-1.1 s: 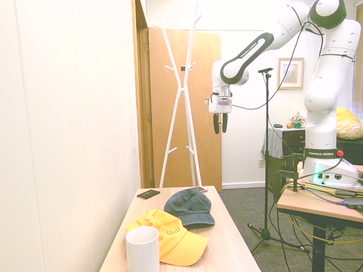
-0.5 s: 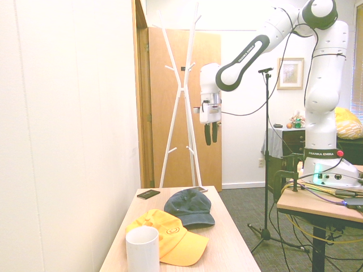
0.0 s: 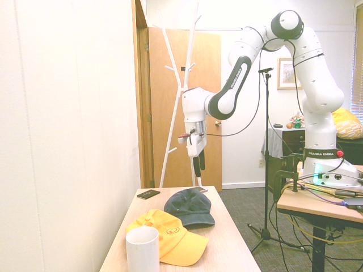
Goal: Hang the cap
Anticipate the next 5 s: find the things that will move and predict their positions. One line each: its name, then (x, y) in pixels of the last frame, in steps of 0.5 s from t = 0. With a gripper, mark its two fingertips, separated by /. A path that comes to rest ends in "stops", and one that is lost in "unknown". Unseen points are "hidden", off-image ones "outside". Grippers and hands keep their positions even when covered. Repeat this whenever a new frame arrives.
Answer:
dark blue baseball cap: (189, 207) (189, 207) (189, 207) (189, 207) (189, 207) (188, 181) (181, 126) (183, 82) (193, 61) (199, 73) (196, 83)
robot gripper with black fingers: (199, 177)/(203, 169) (198, 198)/(202, 190) (198, 200)/(201, 192) (199, 198)/(201, 193) (199, 197)/(200, 195) (190, 160)/(191, 159) (181, 107)/(182, 105) (180, 66)/(181, 65) (191, 45)/(192, 44) (197, 56)/(198, 55) (202, 63)/(204, 60)

